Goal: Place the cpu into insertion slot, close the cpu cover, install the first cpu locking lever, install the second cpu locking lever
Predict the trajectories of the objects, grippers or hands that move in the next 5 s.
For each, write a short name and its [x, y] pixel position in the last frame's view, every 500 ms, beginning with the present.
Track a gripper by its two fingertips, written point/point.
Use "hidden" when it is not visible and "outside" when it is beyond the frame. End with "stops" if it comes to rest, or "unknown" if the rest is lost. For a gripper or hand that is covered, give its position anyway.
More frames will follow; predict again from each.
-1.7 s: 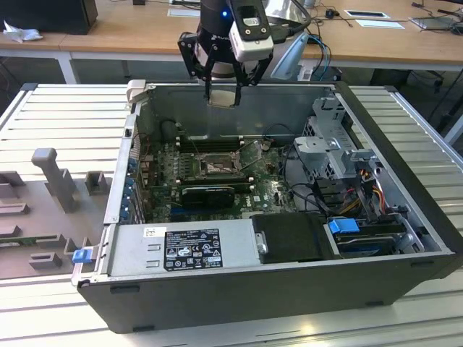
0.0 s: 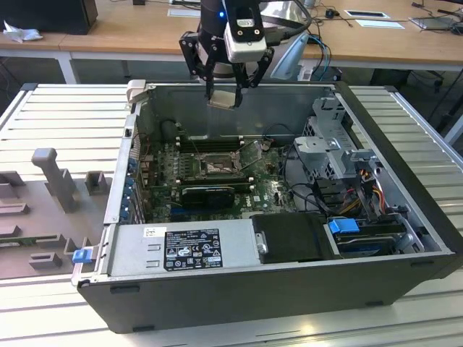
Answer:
gripper: [236, 105]/[212, 99] [237, 106]/[213, 100] [237, 107]/[213, 100] [237, 108]/[214, 101] [237, 109]/[214, 101] [237, 110]/[215, 102] [237, 111]/[216, 102] [237, 112]/[217, 102] [237, 113]/[218, 103] stops

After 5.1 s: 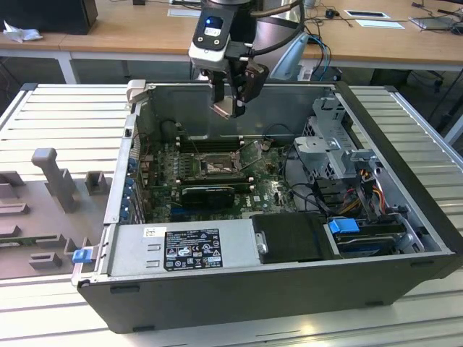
square silver CPU: [228, 108] [228, 109] [229, 110] [229, 111] [229, 112] [230, 113] [230, 114] [230, 115] [231, 116] [231, 117] [231, 120]
gripper: [237, 116]/[220, 104] [237, 118]/[221, 105] [236, 120]/[223, 106] [236, 121]/[223, 107] [235, 122]/[225, 108] [235, 123]/[225, 109] [235, 124]/[226, 109] [234, 124]/[227, 109] stops

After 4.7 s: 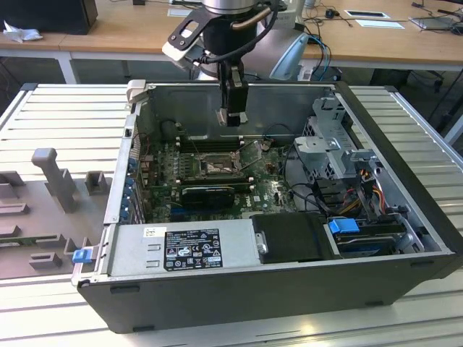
square silver CPU: [231, 117] [231, 121] [230, 126] [229, 131] [229, 135] [228, 140] [228, 144] [223, 147] [220, 150] [218, 151] [218, 155]
gripper: [233, 126]/[229, 111] [232, 130]/[229, 115] [231, 135]/[228, 120] [230, 141]/[227, 125] [229, 145]/[227, 130] [229, 150]/[226, 134] [228, 154]/[226, 139] [223, 158]/[221, 143] [220, 158]/[218, 143] [219, 160]/[217, 145] [218, 165]/[217, 150]

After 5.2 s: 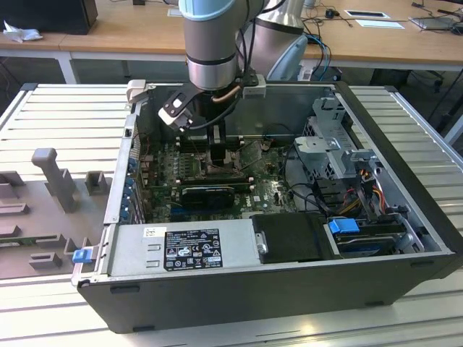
gripper: [218, 166]/[217, 152] [218, 170]/[217, 155] [218, 172]/[217, 157] [218, 172]/[217, 158] [217, 173]/[217, 158] [218, 173]/[217, 157] [218, 173]/[217, 156] [218, 171]/[217, 157] [218, 165]/[218, 161] stops

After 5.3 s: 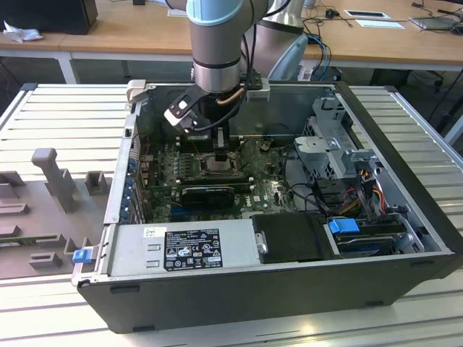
gripper: [219, 161]/[219, 161] [223, 161]/[223, 161] [223, 160]/[223, 160] [223, 157]/[223, 157] [223, 154]/[223, 153] [224, 151]/[224, 151] [224, 150]/[224, 149] stops

